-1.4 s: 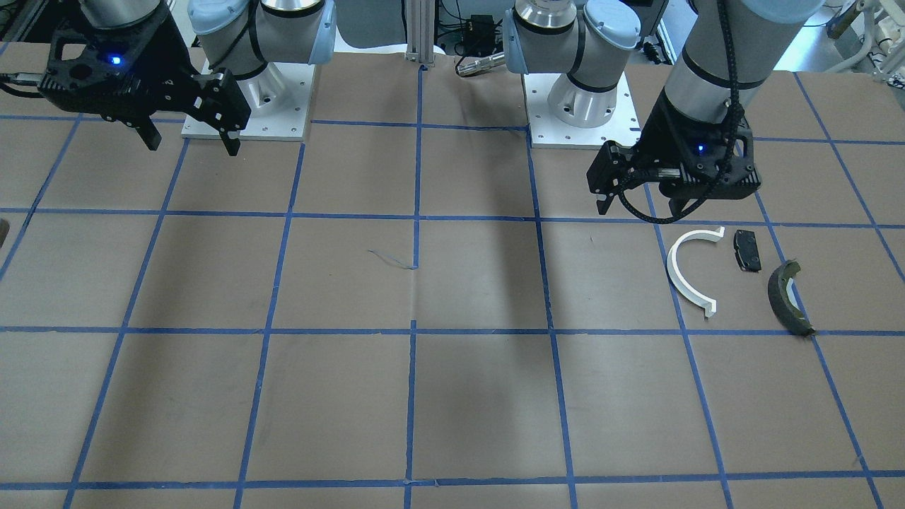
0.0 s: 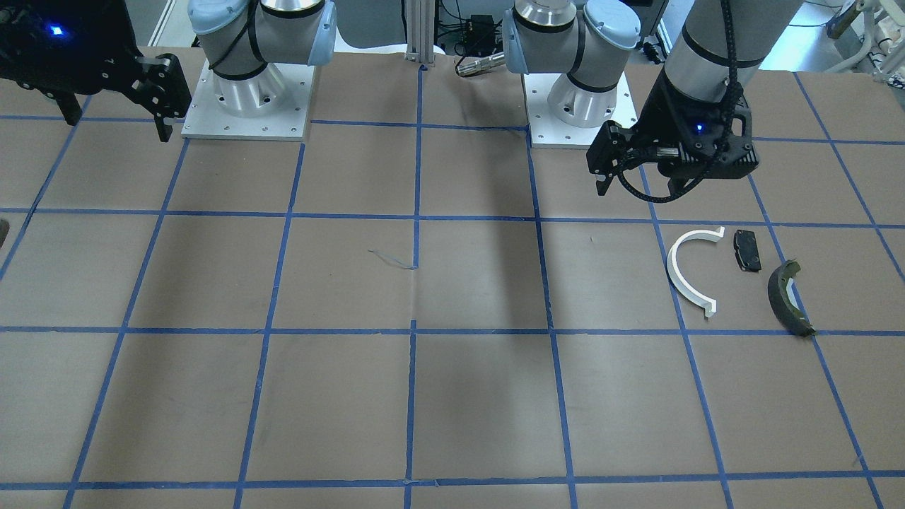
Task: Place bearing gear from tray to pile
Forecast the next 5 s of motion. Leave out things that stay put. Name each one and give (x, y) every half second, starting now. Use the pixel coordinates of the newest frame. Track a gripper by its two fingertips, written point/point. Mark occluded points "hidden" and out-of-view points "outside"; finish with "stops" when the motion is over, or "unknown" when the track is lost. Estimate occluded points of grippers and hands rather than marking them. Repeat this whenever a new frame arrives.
robot's right gripper: (164, 138)/(80, 122) (69, 152)/outside outside outside outside outside outside outside outside outside outside

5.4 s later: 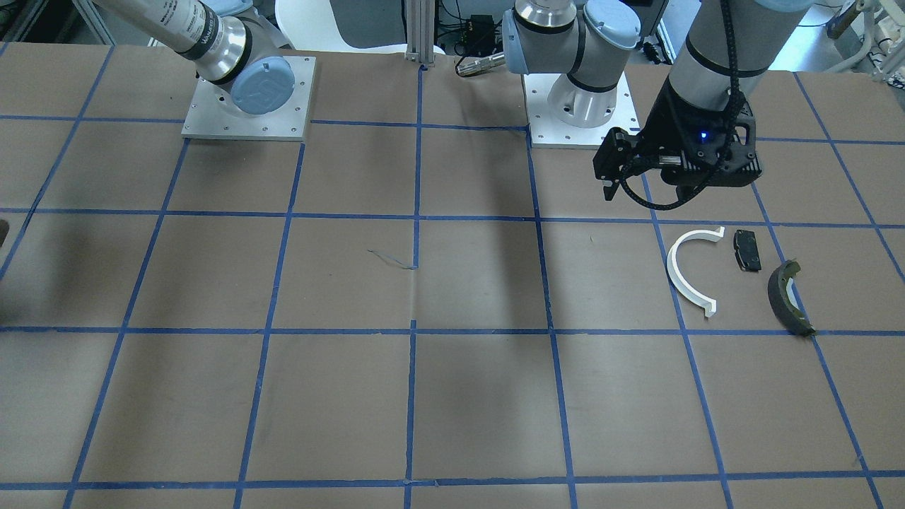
robot's left gripper: (669, 199)/(604, 198) (669, 199)/(604, 198) (670, 199)/(605, 198) (670, 199)/(605, 198) (667, 198)/(602, 196) (662, 199)/(597, 197) (656, 200)/(593, 197) (657, 198)/(593, 196) (650, 224)/(587, 221) (577, 251)/(517, 245) (505, 277)/(452, 271)
robot's right gripper: outside outside outside outside (140, 284)/(123, 290) (334, 287)/(319, 289) (422, 285)/(409, 285) (422, 287)/(378, 289) (311, 290)/(249, 295) (157, 269)/(87, 278) (19, 241)/outside

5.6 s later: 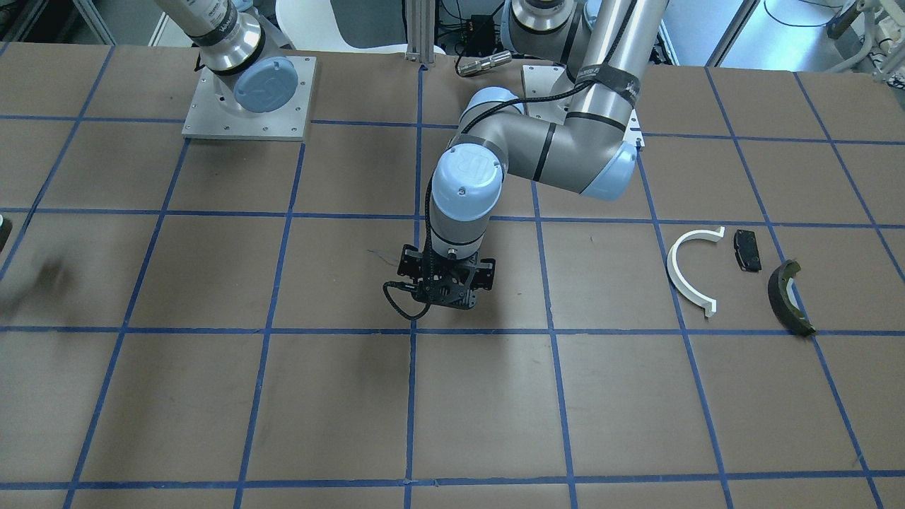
robot's left gripper: (465, 292)/(416, 283) (449, 299)/(402, 290) (443, 299)/(404, 290) (442, 300)/(407, 293) (432, 299)/(419, 297) (473, 307)/(460, 305) (620, 306)/(604, 306) (750, 302)/(735, 303) (771, 301)/(757, 301) (740, 295)/(727, 296) (723, 285)/(712, 285)
robot's right gripper: outside outside outside outside outside outside (54, 263)/(45, 267) (249, 282)/(240, 284) (411, 293)/(403, 294) (447, 296)/(438, 296) (440, 290)/(388, 294)

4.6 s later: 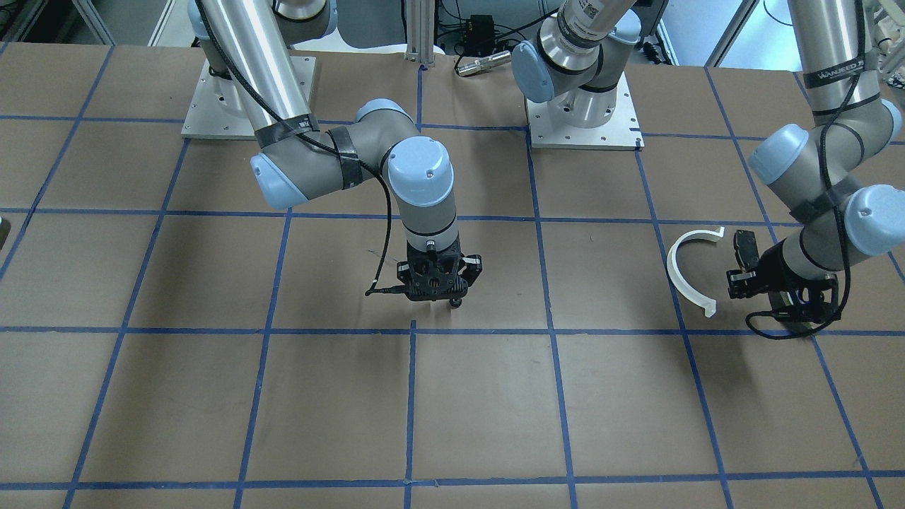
robot's left gripper: (737, 294)/(724, 294) (723, 283)/(711, 283) (730, 279)/(718, 280) (746, 284)/(713, 286) (783, 312)/(731, 317) (710, 323)/(652, 330) (581, 316)/(522, 315) (519, 307)/(465, 301) (505, 307)/(456, 301) (484, 306)/(437, 299) (474, 304)/(433, 297)
robot's right gripper: (450, 296)/(434, 297) (429, 284)/(372, 289) (330, 208)/(260, 209) (235, 152)/(161, 151) (212, 167)/(133, 164) (219, 176)/(143, 171) (225, 175)/(151, 170) stops

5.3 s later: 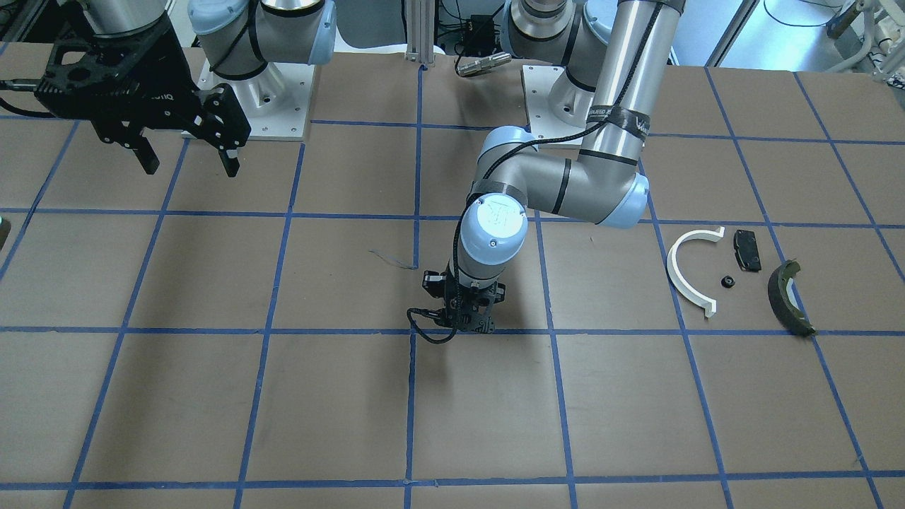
robot's left gripper: (466, 304)/(439, 299) (463, 308)/(451, 305) (556, 320)/(542, 319) (707, 315)/(693, 315) (785, 296)/(770, 295) (803, 287)/(790, 285) (775, 293)/(763, 290) (753, 298)/(741, 295) (741, 296)/(730, 293) (742, 292)/(731, 288) (738, 283)/(727, 280)

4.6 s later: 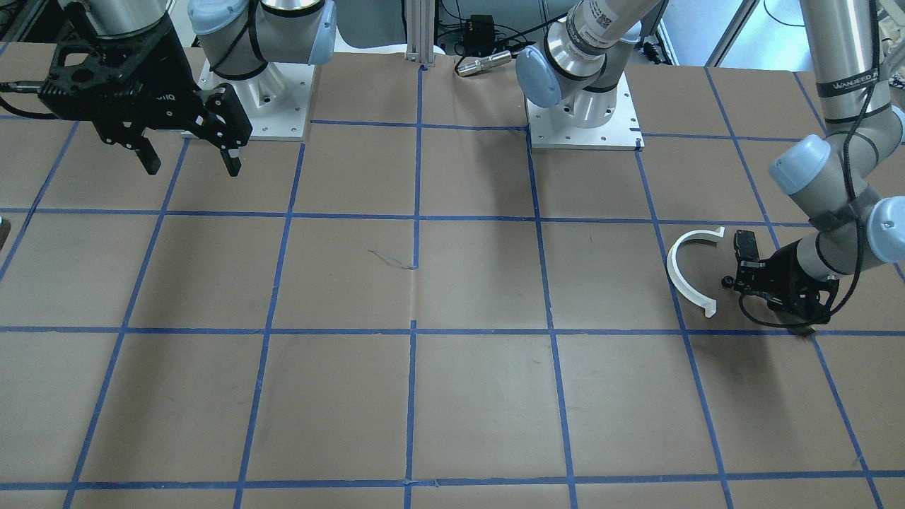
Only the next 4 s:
robot's left gripper: (740, 290)/(729, 287) (740, 282)/(729, 279) (741, 281)/(729, 278) (760, 283)/(726, 273) (796, 285)/(750, 274) (801, 282)/(746, 277) (757, 243)/(692, 244) (691, 207)/(625, 208) (629, 194)/(565, 193)

